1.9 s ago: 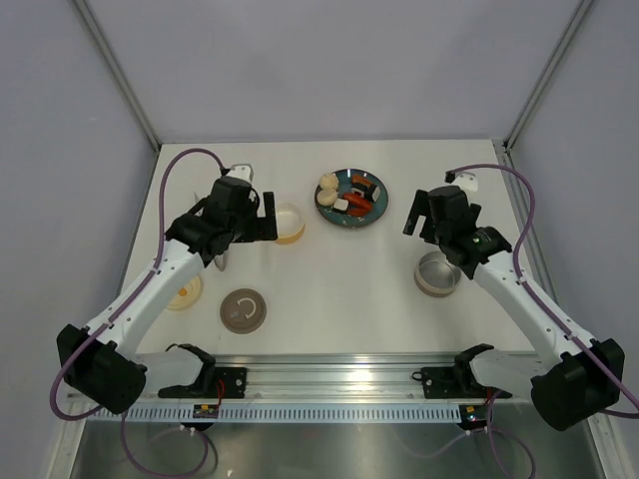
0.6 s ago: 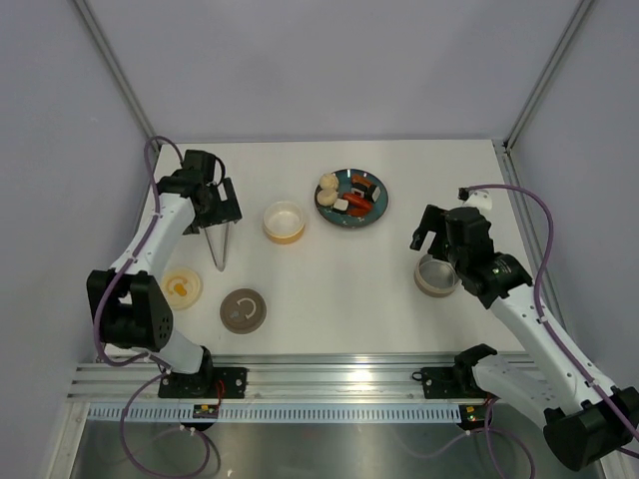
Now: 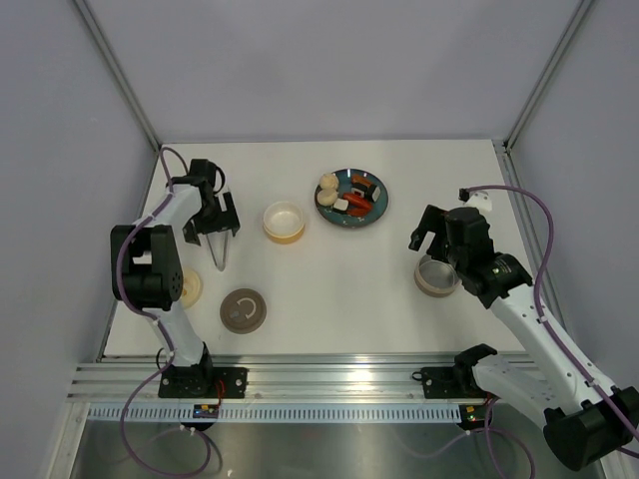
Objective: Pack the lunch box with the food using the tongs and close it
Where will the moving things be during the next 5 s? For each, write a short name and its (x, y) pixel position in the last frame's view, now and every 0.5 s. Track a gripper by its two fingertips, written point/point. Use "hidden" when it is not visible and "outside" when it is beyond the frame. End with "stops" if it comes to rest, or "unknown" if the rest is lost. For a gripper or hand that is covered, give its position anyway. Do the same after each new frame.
metal tongs: (216, 228) (216, 228) (216, 228) (217, 227) (219, 228) (230, 217) (245, 211) (251, 201) (298, 189) (314, 194) (326, 199)
robot's left gripper: (201, 243)/(232, 235) (204, 246)/(231, 238) (206, 243)/(232, 235) (208, 239)/(231, 232) (213, 237)/(227, 233) (212, 210)/(219, 208) (239, 216)/(252, 215) (247, 204)/(260, 204) (294, 190)/(307, 191) (310, 198)/(324, 201) (312, 207)/(328, 213)
robot's right gripper: (414, 234)/(448, 245) (414, 233)/(448, 244) (415, 235)/(449, 247) (416, 237)/(450, 249) (417, 237)/(451, 249) (423, 240)/(458, 252) (423, 223)/(459, 236) (420, 228)/(455, 242) (420, 231)/(455, 245) stops

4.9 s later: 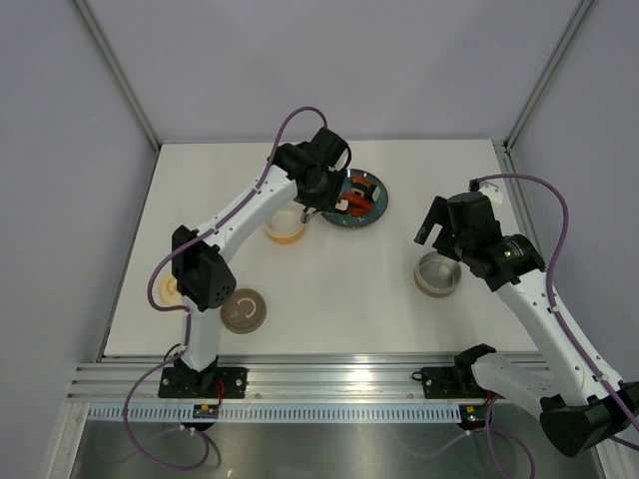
metal tongs: (326, 199) (326, 201) (325, 208) (322, 210) (307, 209) (290, 224) (284, 233) (286, 224) (298, 212) (316, 209) (329, 213)
robot's left gripper: (312, 205)/(328, 211) (310, 209)/(325, 216) (311, 209)/(325, 216) (318, 215)/(319, 216) (311, 202)/(313, 203) (284, 224)/(287, 225) (272, 236)/(284, 241) (269, 231)/(288, 238) (284, 211)/(303, 216) (306, 211)/(323, 216) (318, 212)/(335, 215)

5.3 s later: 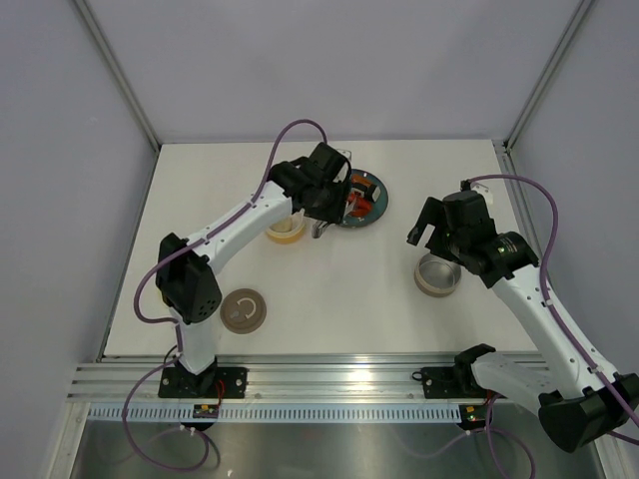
metal tongs: (335, 216) (343, 225) (343, 222) (343, 218) (343, 218) (340, 224) (337, 226) (337, 222) (308, 212) (269, 216) (266, 223)
reddish-brown piece of meat: (357, 212) (357, 212) (357, 212) (357, 212) (357, 212) (357, 212) hidden hidden hidden (281, 199) (277, 208)
robot's left gripper: (327, 218)/(341, 221) (335, 231)/(348, 237) (334, 226)/(346, 232) (335, 221)/(347, 228) (333, 220)/(345, 227) (333, 226)/(344, 233) (333, 229)/(340, 234) (333, 227)/(339, 231) (316, 208)/(323, 211) (263, 225)/(271, 226) (260, 227)/(268, 228)

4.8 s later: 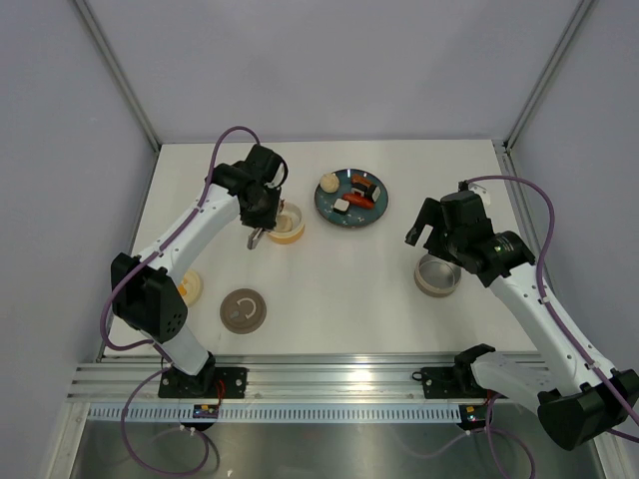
metal tongs: (267, 224) (266, 222) (266, 220) (272, 214) (291, 214) (314, 215) (315, 217) (316, 220) (317, 219) (334, 206) (341, 196)
round steel container: (437, 273) (437, 273) (437, 273) (437, 273) (437, 273) (437, 273) (434, 271) (432, 269) (414, 257) stops
robot's left gripper: (262, 227)/(269, 229) (258, 226)/(268, 228) (256, 226)/(271, 228) (263, 214)/(277, 217) (284, 220)/(298, 224) (307, 218)/(319, 222) (311, 221)/(323, 225) (309, 224)/(322, 228) (310, 224)/(323, 227) (326, 205)/(339, 208) (332, 201)/(346, 205)
robot's right gripper: (409, 235)/(443, 250) (409, 235)/(443, 250) (408, 236)/(442, 250) (408, 236)/(442, 250) (408, 236)/(442, 250) (403, 244)/(437, 255) (449, 260)/(473, 287) (441, 253)/(459, 282) (408, 249)/(426, 273) (427, 236)/(449, 260) (437, 251)/(463, 274)

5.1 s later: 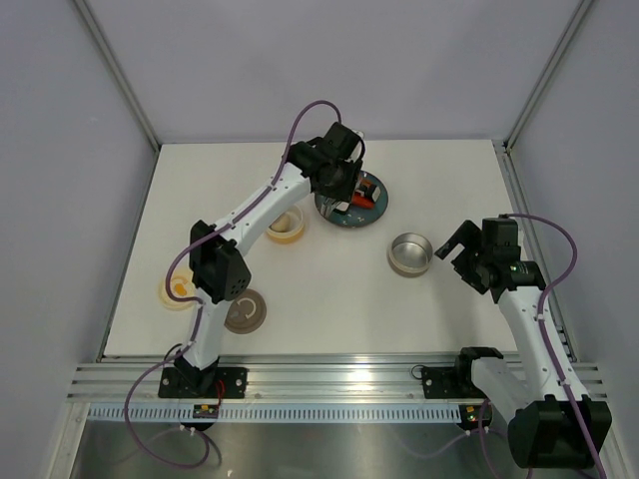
metal tongs: (341, 195) (344, 195) (346, 198) (346, 201) (344, 206) (341, 211) (339, 211) (339, 199) (337, 204) (355, 220) (378, 242)
black and white sushi roll: (358, 190) (358, 190) hidden hidden hidden (358, 190) (356, 187) (356, 178) (356, 185) (380, 202) (406, 227)
robot's left gripper: (334, 195)/(348, 199) (334, 197)/(348, 201) (337, 198)/(352, 202) (337, 202)/(351, 205) (334, 205)/(348, 208) (334, 214)/(346, 217) (333, 214)/(342, 216) (331, 202)/(340, 204) (328, 204)/(338, 207) (339, 211)/(349, 214) (377, 249)/(386, 254)
robot's right gripper: (437, 252)/(463, 276) (438, 255)/(465, 278) (438, 255)/(465, 278) (438, 255)/(465, 278) (437, 256)/(464, 279) (436, 257)/(463, 279) (436, 252)/(463, 274) (437, 250)/(465, 271) (437, 251)/(465, 273) (439, 257)/(462, 283) (450, 254)/(471, 282)

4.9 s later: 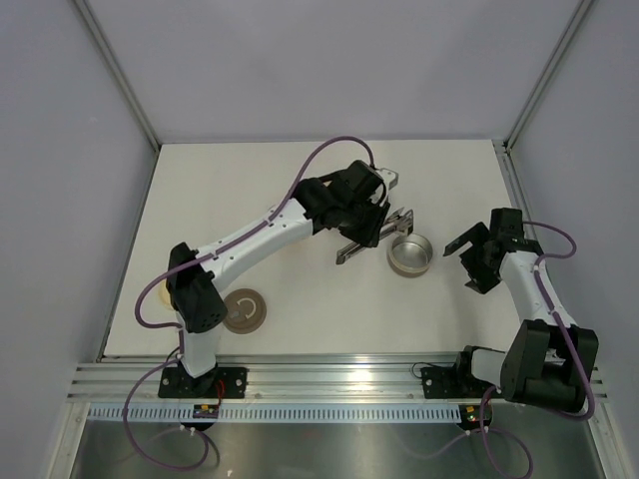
metal tongs: (375, 237) (384, 256) (389, 259) (394, 259) (396, 252) (381, 223) (371, 214) (362, 206) (356, 201) stops
black and white sushi roll: (404, 222) (412, 245) (414, 255) (412, 259) stops
robot's left gripper: (367, 239)/(376, 243) (379, 258)/(388, 263) (381, 260)/(391, 266) (383, 259)/(398, 268) (385, 250)/(398, 259) (370, 220)/(384, 228) (336, 198)/(354, 204) (339, 202)/(356, 207) (344, 201)/(359, 206) (346, 201)/(354, 204) (345, 204)/(352, 206)
robot's right gripper: (446, 255)/(467, 282) (474, 256)/(493, 287) (474, 257)/(494, 288) (474, 256)/(495, 287) (473, 256)/(493, 286) (470, 254)/(491, 284) stops

